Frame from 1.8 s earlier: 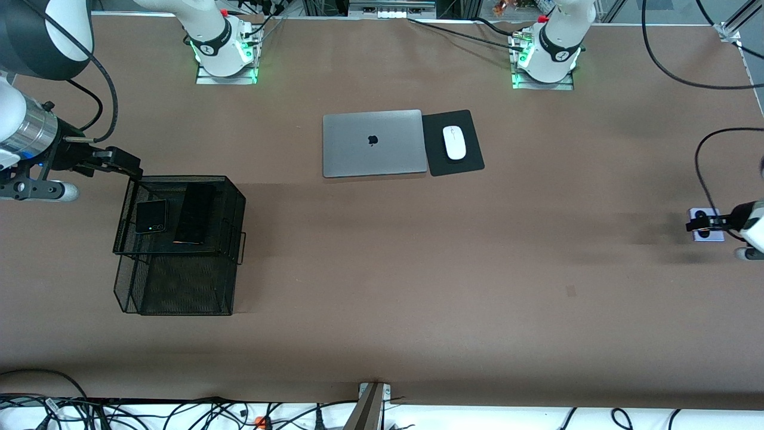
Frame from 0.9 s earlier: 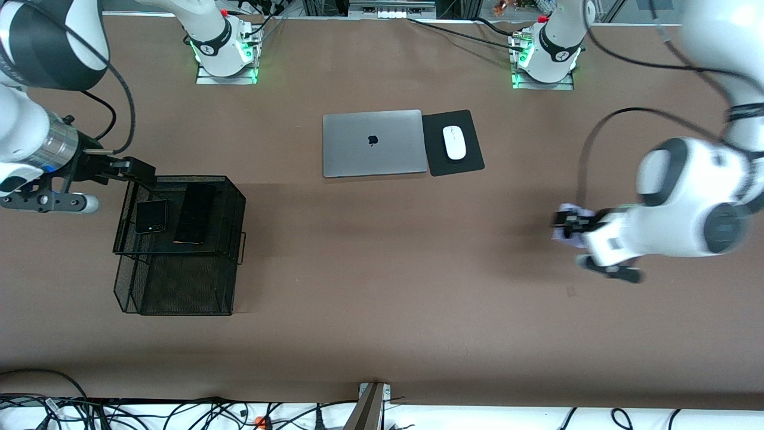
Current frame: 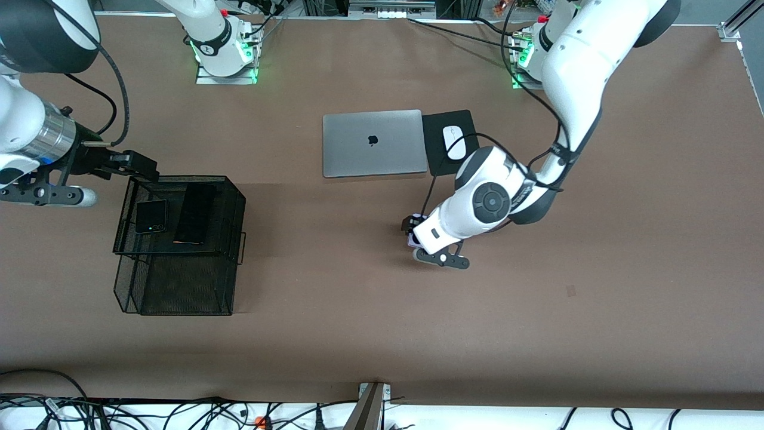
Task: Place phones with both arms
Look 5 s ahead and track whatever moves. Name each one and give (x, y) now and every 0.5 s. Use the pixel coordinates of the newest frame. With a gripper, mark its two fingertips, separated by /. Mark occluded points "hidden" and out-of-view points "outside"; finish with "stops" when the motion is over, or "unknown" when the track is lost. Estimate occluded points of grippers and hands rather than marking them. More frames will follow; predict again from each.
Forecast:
lilac flip phone: (419, 234) (402, 233) stops
robot's left gripper: (408, 231)/(434, 237) (389, 229)/(414, 235) (388, 230)/(417, 237) (415, 231)/(447, 237) (507, 221)/(545, 223) (608, 219)/(651, 224) (643, 179)/(695, 182) (653, 148)/(702, 149) (654, 154)/(708, 156) (652, 161)/(706, 164) (645, 171)/(696, 174)
robot's right gripper: (111, 175)/(155, 178) (129, 182)/(173, 183) (166, 196)/(208, 198) (205, 201)/(246, 207) (286, 201)/(324, 208) (370, 195)/(404, 204) (383, 205)/(413, 218) (384, 213)/(413, 226) (389, 217)/(417, 229) stops

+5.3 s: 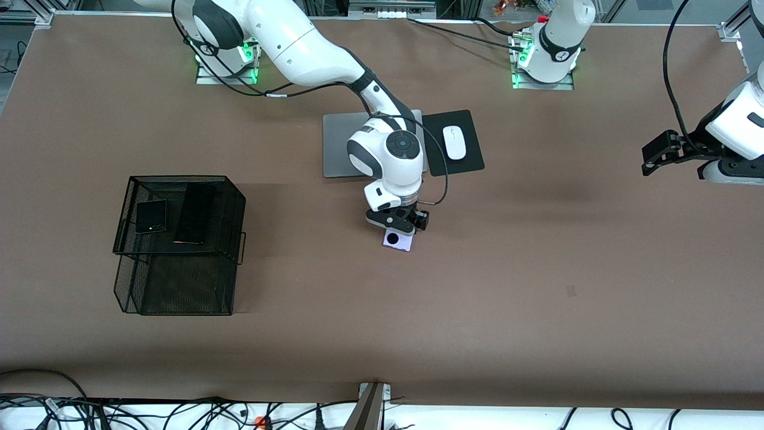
lilac flip phone: (399, 234) (396, 233) (375, 214) (298, 236) (205, 271) (166, 290) (174, 294) (180, 296) stops
robot's right gripper: (389, 222)/(413, 231) (384, 220)/(410, 230) (368, 194)/(398, 206) (268, 213)/(305, 218) (153, 255)/(192, 251) (146, 283)/(179, 279) (162, 285)/(191, 284) (159, 285)/(192, 285) (121, 270)/(159, 268) (92, 214)/(137, 212) (66, 162)/(113, 163)

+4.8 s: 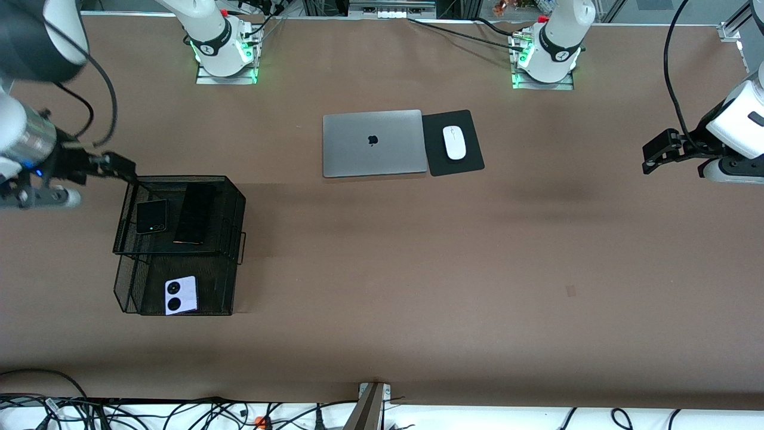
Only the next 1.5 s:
robot's right gripper: (86, 180)/(132, 180) (51, 156)/(98, 158) stops

